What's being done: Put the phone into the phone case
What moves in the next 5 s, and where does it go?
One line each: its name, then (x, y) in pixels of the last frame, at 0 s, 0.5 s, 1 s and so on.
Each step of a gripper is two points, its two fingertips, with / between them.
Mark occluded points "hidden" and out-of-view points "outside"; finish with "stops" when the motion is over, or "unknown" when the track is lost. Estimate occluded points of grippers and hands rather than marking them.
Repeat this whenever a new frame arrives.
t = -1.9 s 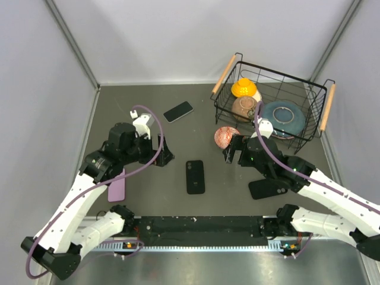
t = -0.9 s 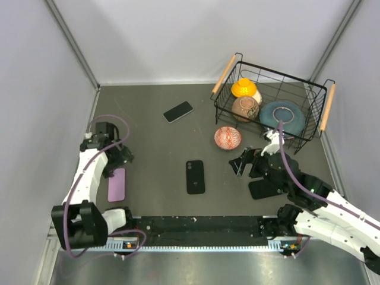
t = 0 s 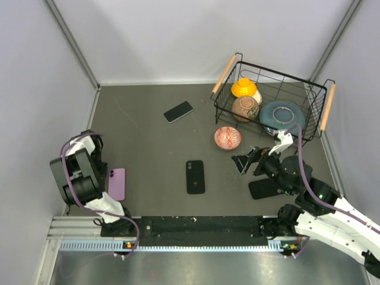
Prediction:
purple phone: (117, 185) (122, 184) (138, 179) (138, 179) (138, 179) (138, 179) (138, 179) (139, 179) (146, 181) (162, 180) (167, 179)
robot's left gripper: (103, 185)/(103, 185) (112, 189)/(112, 189) (132, 188)/(132, 188) (124, 188)/(135, 171) (127, 181)/(140, 167) (127, 185)/(141, 172) (131, 185)/(143, 173) (135, 188)/(146, 175) (142, 188)/(152, 177) (161, 188)/(170, 177) (165, 187)/(174, 177)
robot's right gripper: (232, 156)/(250, 152) (233, 155)/(250, 151) (231, 156)/(247, 153) (228, 158)/(245, 154) (227, 159)/(243, 155) (226, 160)/(242, 156) (226, 161)/(242, 157) (226, 162)/(242, 159) (221, 164)/(235, 162) (197, 175)/(207, 174) (176, 184)/(183, 182)

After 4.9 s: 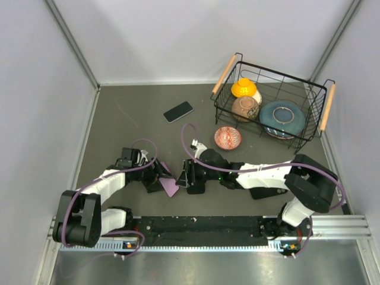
purple phone: (167, 179) (167, 179) (165, 172) (172, 170) (175, 172) hidden hidden hidden (172, 179) (165, 178) (161, 177)
robot's left gripper: (165, 187)/(174, 177) (166, 186)/(174, 177) (165, 181)/(173, 172) (161, 179)/(173, 168) (163, 180)/(172, 167) (164, 181)/(171, 168) (167, 181)/(173, 170) (173, 178)/(173, 178) (173, 180)/(173, 180) (161, 179)/(161, 179) (158, 179)/(158, 179)
robot's right gripper: (176, 183)/(184, 181) (174, 188)/(180, 186) (177, 182)/(177, 182) (183, 178)/(183, 178) (185, 180)/(185, 180) (183, 181)/(183, 181) (179, 185)/(179, 185) (180, 186)/(183, 184) (178, 178)/(194, 170) (188, 178)/(205, 172) (191, 180)/(205, 174)

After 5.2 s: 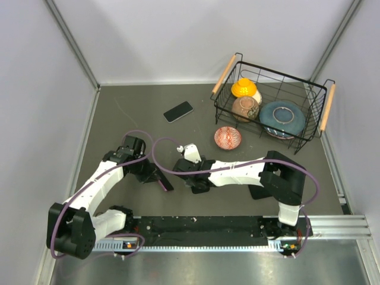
purple phone: (161, 177) (161, 177) (161, 177) (161, 176) (162, 174) (165, 172) (169, 170) (174, 168) (178, 169) (194, 177) (199, 179)
black phone case: (199, 176) (201, 176) (201, 176) (202, 175) (204, 174) (208, 172) (212, 172) (214, 175) (201, 179) stops
robot's left gripper: (158, 179)/(158, 179) (158, 179)/(158, 179) (158, 179)/(158, 179) (158, 178)/(158, 178) (158, 177)/(158, 177) (163, 174)/(163, 174) (165, 174)/(165, 174) (171, 171)/(171, 171) (175, 172)/(175, 172) (190, 179)/(190, 179) (196, 180)/(196, 180)
robot's right gripper: (192, 179)/(203, 174) (190, 178)/(206, 173) (194, 179)/(211, 173) (196, 179)/(209, 174) (197, 176)/(210, 174) (208, 176)/(216, 178) (218, 171)/(223, 174) (222, 180)/(223, 180) (210, 184)/(211, 185) (213, 179)/(223, 181) (215, 181)/(227, 183)

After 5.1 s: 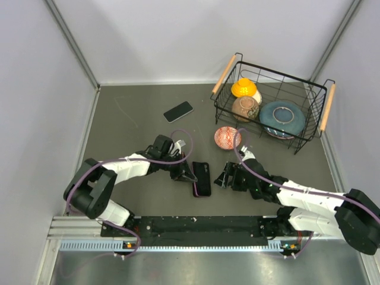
robot's left gripper: (197, 180)/(197, 180) (193, 181)/(198, 178) (192, 178)/(194, 177) (186, 175)/(189, 174) (191, 178)/(192, 177) (192, 178)/(193, 178) (189, 178)/(193, 177) (192, 180)/(192, 180) (193, 180)/(194, 180) (185, 179)/(193, 176) (186, 175)/(191, 173)
robot's right gripper: (215, 182)/(228, 184) (211, 180)/(223, 182) (205, 177)/(216, 179) (202, 175)/(211, 177) (204, 176)/(208, 177) (205, 177)/(208, 177) (204, 178)/(211, 179) (200, 179)/(208, 180) (203, 181)/(208, 183) (207, 183)/(208, 183) (213, 177)/(213, 177)

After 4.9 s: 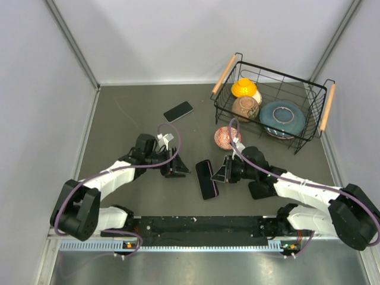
purple phone: (207, 179) (206, 182) (202, 180) (197, 177) (196, 172) (194, 165) (193, 165) (195, 172) (200, 176) (200, 185) (200, 186)
black phone case: (207, 179) (206, 182) (202, 180) (197, 177) (196, 172) (194, 165) (193, 165) (195, 172) (200, 176) (200, 185) (200, 186)
robot's left gripper: (186, 175)/(191, 172) (186, 185)/(191, 181) (188, 181)/(192, 178) (191, 177)/(194, 174) (195, 170)/(195, 170) (191, 158)/(192, 157) (189, 162)/(189, 161) (191, 169)/(191, 166) (186, 175)/(192, 169) (181, 180)/(190, 177) (190, 183)/(193, 181)
robot's right gripper: (212, 178)/(213, 178) (212, 180)/(213, 180) (208, 179)/(208, 179) (205, 174)/(206, 174) (204, 173)/(205, 175) (207, 173)/(208, 177) (202, 175)/(202, 177) (200, 175)/(201, 176) (205, 178)/(206, 180) (208, 187)/(208, 188) (206, 187)/(206, 188)

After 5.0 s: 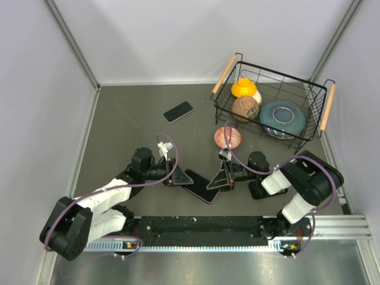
purple phone: (200, 186) (200, 181) (199, 171) (197, 163) (197, 163) (197, 164) (198, 164) (198, 165) (200, 171) (202, 180) (202, 180)
black phone case: (200, 186) (200, 181) (199, 171) (197, 164) (197, 163) (197, 164) (198, 165) (198, 165) (200, 171) (202, 180) (202, 180)
robot's left gripper: (190, 183)/(193, 181) (192, 181)/(192, 180) (190, 167)/(190, 166) (188, 162)/(187, 161) (188, 163)/(188, 162) (189, 164)/(188, 163) (189, 166)/(189, 164) (191, 170)/(190, 168) (193, 172)/(193, 171) (192, 181)/(192, 180) (193, 181)/(193, 181)
robot's right gripper: (207, 188)/(207, 189) (205, 179)/(205, 185) (209, 170)/(208, 174) (215, 167)/(213, 169) (214, 166)/(213, 168) (214, 165)/(213, 167) (214, 163)/(214, 164) (214, 164)/(214, 164) (216, 167)/(218, 167) (214, 175)/(215, 175) (215, 184)/(216, 182)

